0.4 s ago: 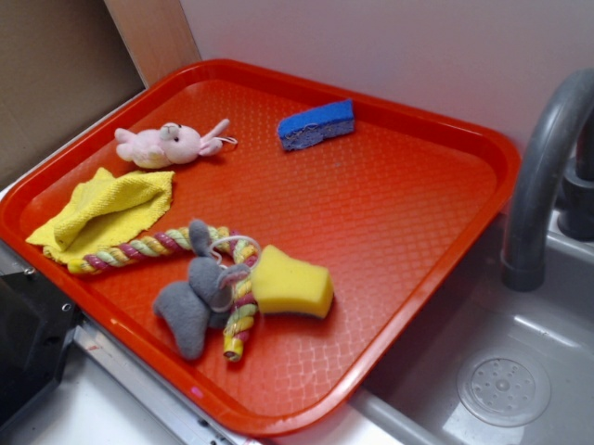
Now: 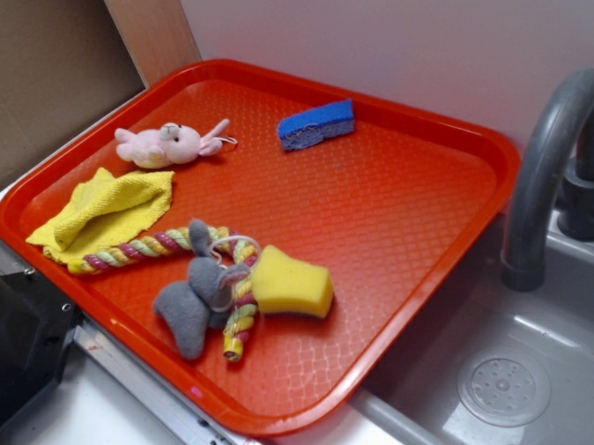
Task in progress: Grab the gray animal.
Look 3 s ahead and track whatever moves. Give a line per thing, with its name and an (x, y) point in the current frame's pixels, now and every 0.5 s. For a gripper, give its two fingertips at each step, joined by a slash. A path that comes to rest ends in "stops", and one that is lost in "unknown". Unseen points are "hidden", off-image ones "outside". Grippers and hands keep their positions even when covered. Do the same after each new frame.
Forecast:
gray plush animal: (198, 295) (198, 295) (198, 295) (198, 295) (199, 296) (187, 245) (161, 119)
robot's right gripper: outside/(9, 32) (53, 104)/(96, 122) (170, 226)/(201, 257) (205, 287)/(233, 335) (222, 311)/(250, 360) (203, 302)/(233, 349) (176, 154)/(225, 185)

